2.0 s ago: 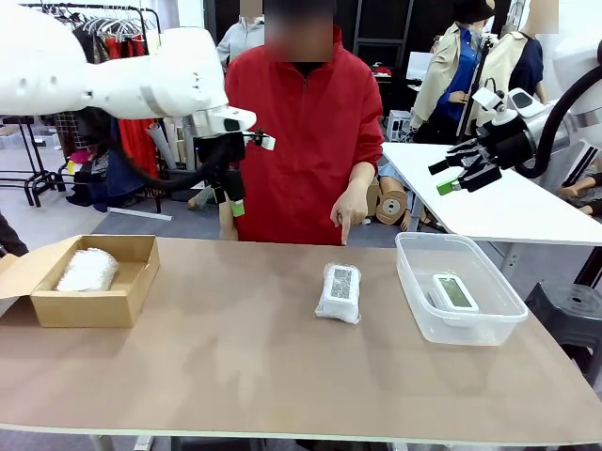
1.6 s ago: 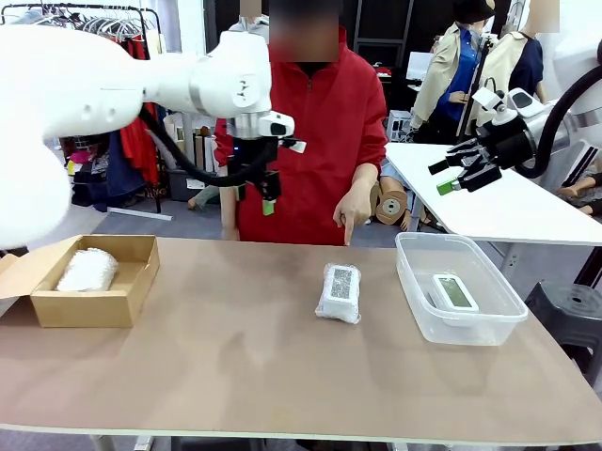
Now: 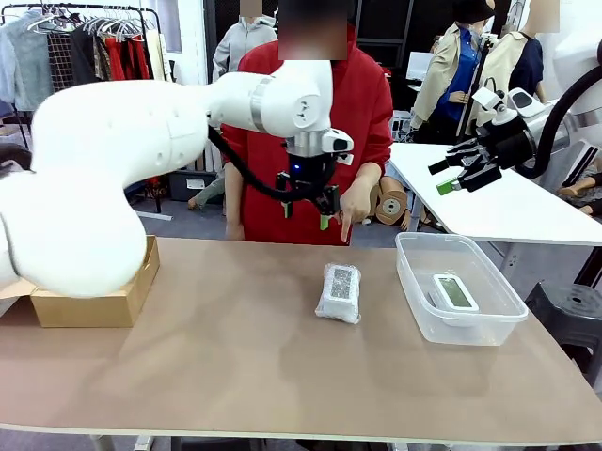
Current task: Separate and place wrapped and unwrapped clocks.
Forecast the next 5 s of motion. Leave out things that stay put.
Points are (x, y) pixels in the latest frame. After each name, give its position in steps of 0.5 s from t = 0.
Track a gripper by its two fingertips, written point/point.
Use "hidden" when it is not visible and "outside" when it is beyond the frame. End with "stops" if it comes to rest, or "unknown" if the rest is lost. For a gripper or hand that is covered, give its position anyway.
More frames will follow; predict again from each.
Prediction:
robot's left gripper: (324, 228)/(292, 217) (342, 247)/(306, 236) (355, 249)/(319, 241) (361, 252)/(325, 245) (365, 256)/(330, 249) (375, 267)/(339, 260) (375, 270)/(340, 263) (374, 273)/(338, 265) (374, 274)/(339, 266) (366, 276)/(331, 268) (359, 280)/(325, 272)

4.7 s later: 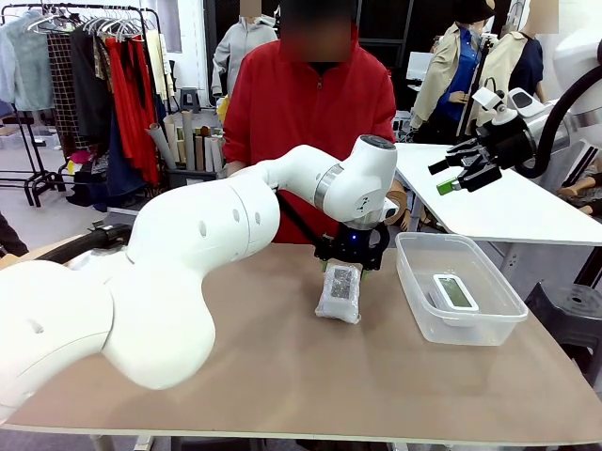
bubble-wrapped white digital clock: (340, 293) (340, 293) (340, 293) (340, 293) (339, 292) (339, 290) (326, 253) (284, 225) (276, 220) (273, 216) (276, 203)
robot's left gripper: (363, 277)/(328, 269) (359, 282)/(325, 274) (363, 286)/(328, 281) (363, 288)/(328, 284) (358, 294)/(326, 289) (355, 290)/(327, 286) (342, 253)/(312, 248) (309, 233)/(278, 220) (288, 219)/(258, 204) (293, 227)/(264, 213) (298, 209)/(267, 195)

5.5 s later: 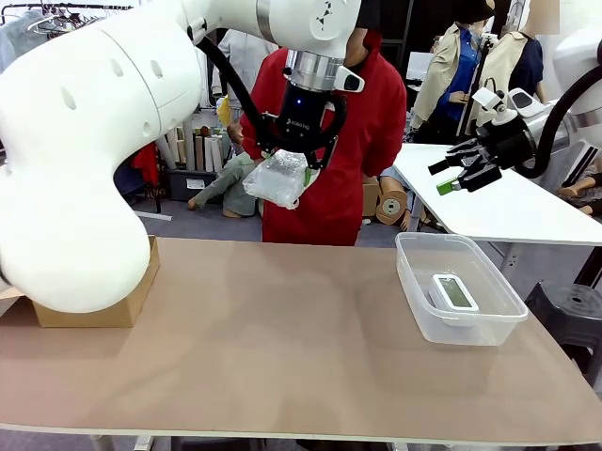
bubble-wrapped white digital clock: (280, 178) (280, 178) (277, 176) (233, 147) (181, 116) (133, 127) (123, 153) (128, 170) (124, 184) (121, 199) (112, 213)
robot's left gripper: (304, 184)/(271, 171) (304, 184)/(271, 171) (303, 184)/(270, 171) (257, 158)/(226, 139) (198, 122)/(174, 93) (155, 138)/(131, 109) (148, 167)/(112, 150) (159, 168)/(122, 157) (160, 170)/(123, 159) (147, 197)/(111, 188) (137, 215)/(102, 206)

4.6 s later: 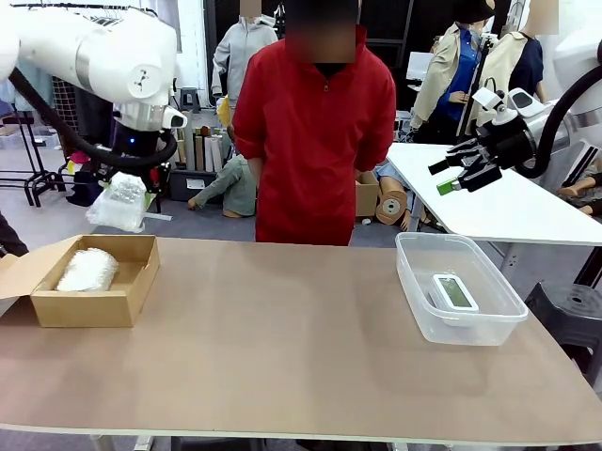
bubble-wrapped white digital clock: (120, 202) (110, 215) (101, 241) (106, 249) (108, 253) (110, 256) (110, 259) (113, 264) (118, 268) (118, 270) (121, 273)
robot's left gripper: (145, 204)/(109, 195) (134, 218)/(99, 210) (124, 242)/(90, 231) (127, 256)/(94, 246) (130, 254)/(97, 243) (132, 259)/(99, 249) (131, 262)/(98, 252) (132, 267)/(100, 257) (137, 271)/(105, 262) (135, 274)/(104, 265) (141, 269)/(102, 258)

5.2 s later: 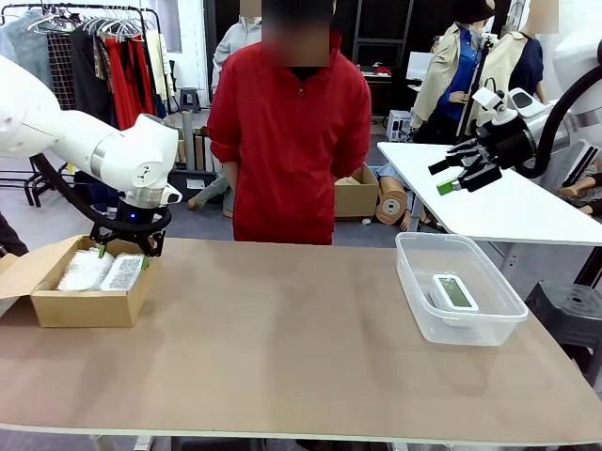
robot's left gripper: (141, 267)/(102, 256) (140, 257)/(101, 247) (141, 257)/(101, 247) (141, 257)/(102, 247) (138, 257)/(99, 247) (132, 241)/(106, 237) (146, 208)/(136, 207) (146, 206)/(146, 204) (148, 208)/(149, 205) (164, 205)/(171, 198) (174, 183)/(185, 169)

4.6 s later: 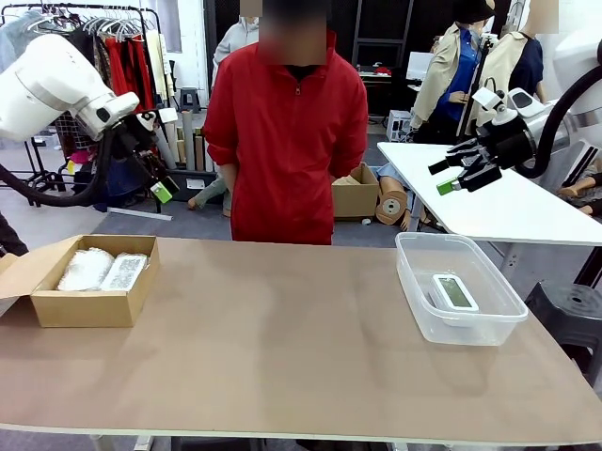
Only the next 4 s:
robot's left gripper: (167, 202)/(175, 194) (175, 181)/(186, 165) (176, 177)/(185, 156) (176, 183)/(186, 164) stops

